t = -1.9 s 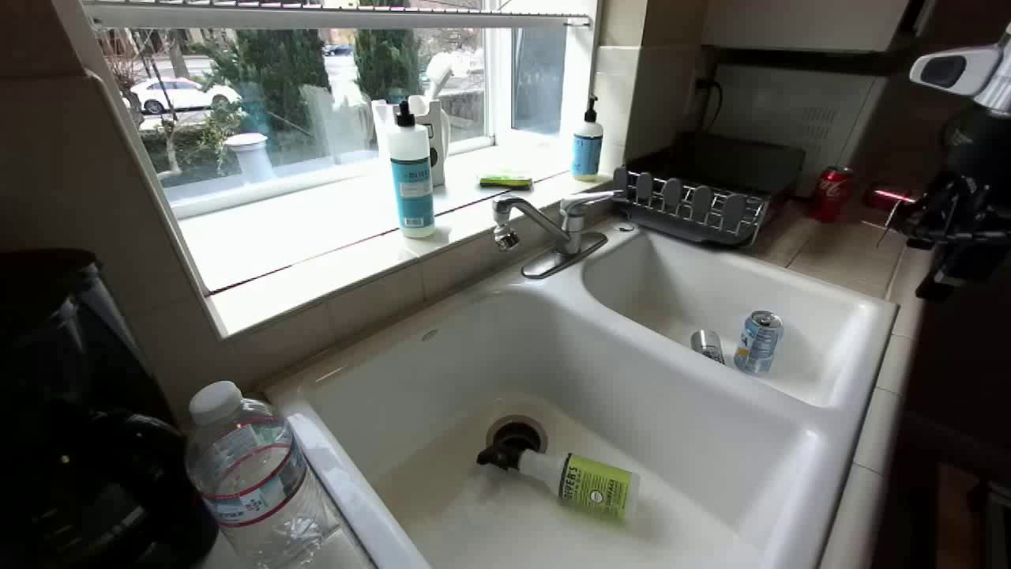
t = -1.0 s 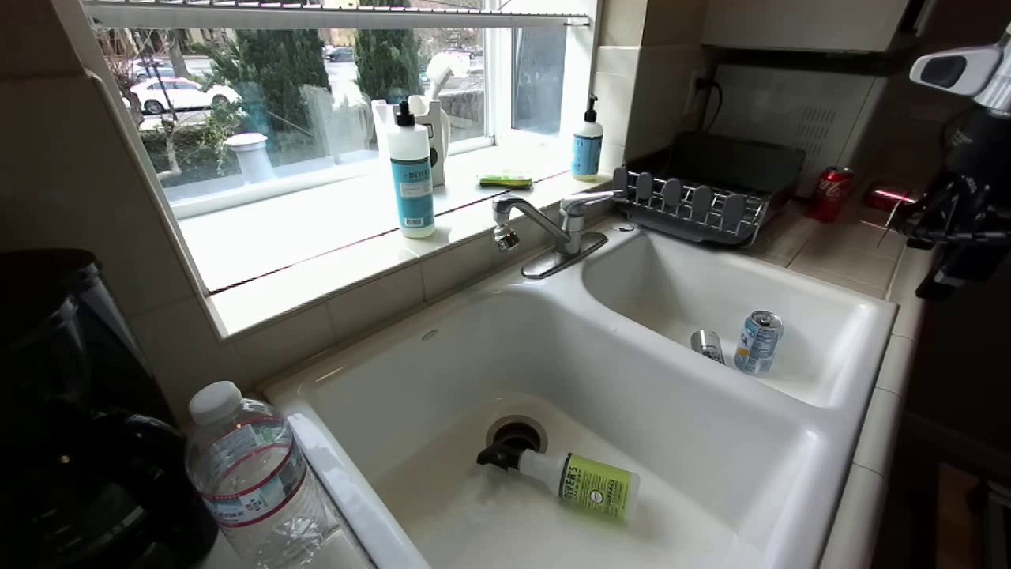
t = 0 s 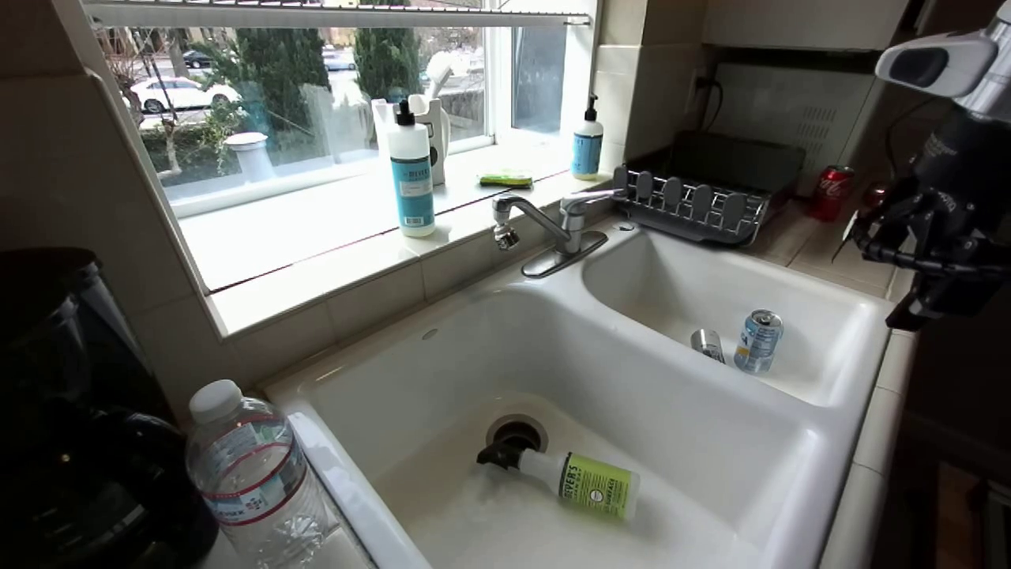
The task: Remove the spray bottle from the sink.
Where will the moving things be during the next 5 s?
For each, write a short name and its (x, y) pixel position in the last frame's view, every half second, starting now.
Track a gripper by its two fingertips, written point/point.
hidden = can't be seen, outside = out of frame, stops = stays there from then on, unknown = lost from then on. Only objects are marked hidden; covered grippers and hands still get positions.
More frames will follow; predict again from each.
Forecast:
gripper: (872, 263)/(895, 326) (768, 285)/(777, 354) (750, 286)/(756, 354) (698, 315)/(695, 382) (620, 372)/(595, 433) (566, 399)/(534, 453) (561, 398)/(529, 452) (547, 404)/(508, 446) (530, 425)/(484, 458) (519, 429)/(470, 454) (514, 432)/(465, 458)

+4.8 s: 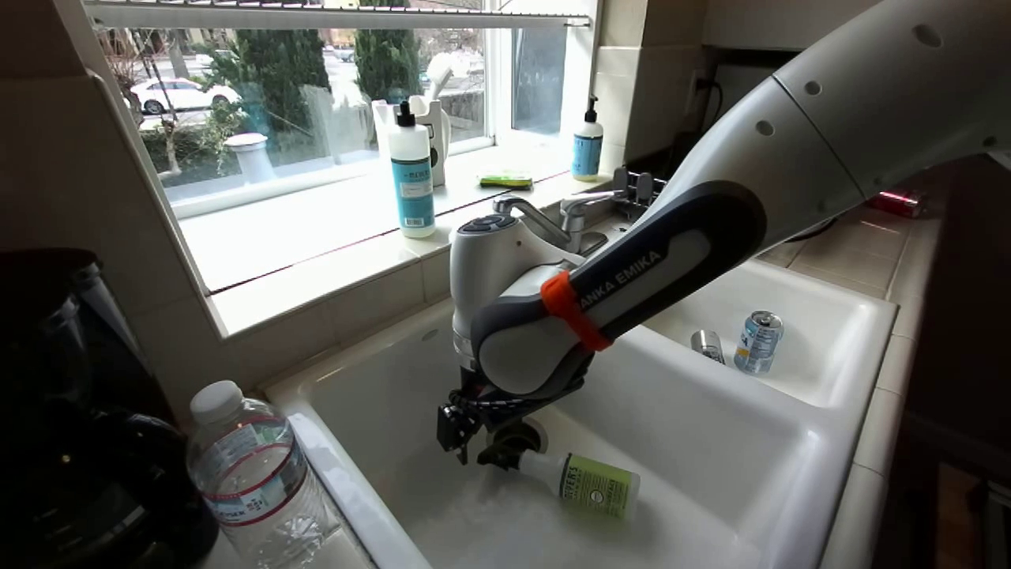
green-labelled spray bottle: (566, 480) (566, 480) (566, 480) (566, 480) (566, 481) (566, 482) (565, 482) (547, 490) (513, 496) (474, 485) (457, 431)
gripper: (515, 432)/(466, 458) (516, 439)/(466, 462) (513, 441)/(463, 460) (520, 441)/(475, 468) (531, 430)/(499, 467) (547, 436)/(524, 475) (541, 456)/(531, 477) (525, 465)/(515, 484) (488, 466)/(475, 486) (460, 439)/(444, 460) (448, 384)/(430, 405)

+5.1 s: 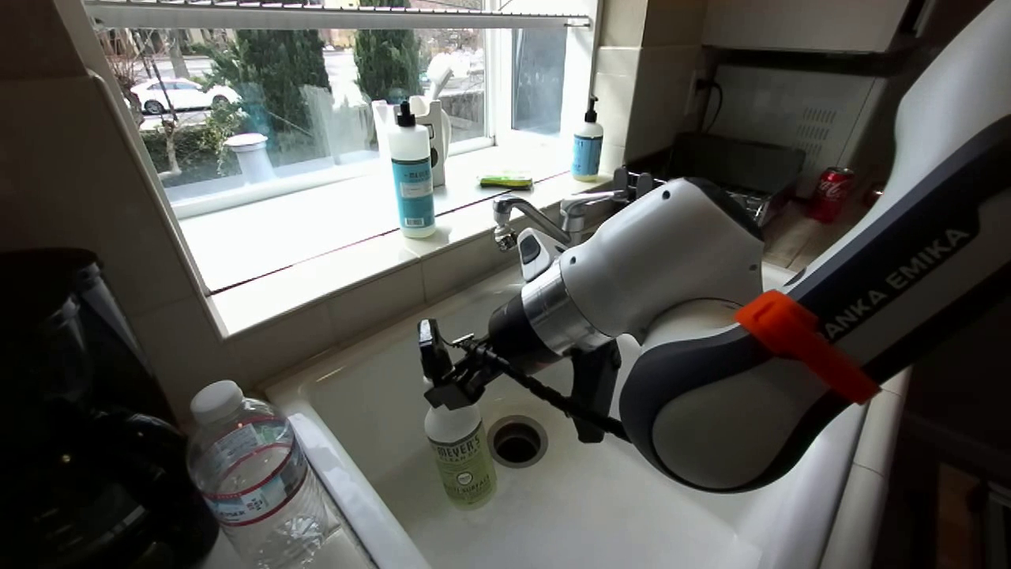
green-labelled spray bottle: (455, 424) (437, 375) (405, 304) (362, 222) (341, 186) (330, 179) (312, 171) (317, 185) (315, 190) (313, 195) (313, 200)
gripper: (449, 379)/(431, 400) (448, 367)/(431, 388) (401, 259)/(381, 280) (359, 154)/(334, 169) (331, 139)/(305, 153) (321, 128)/(294, 142) (308, 125)/(280, 136) (316, 142)/(290, 151) (314, 151)/(288, 160) (322, 138)/(281, 151) (346, 110)/(291, 126)

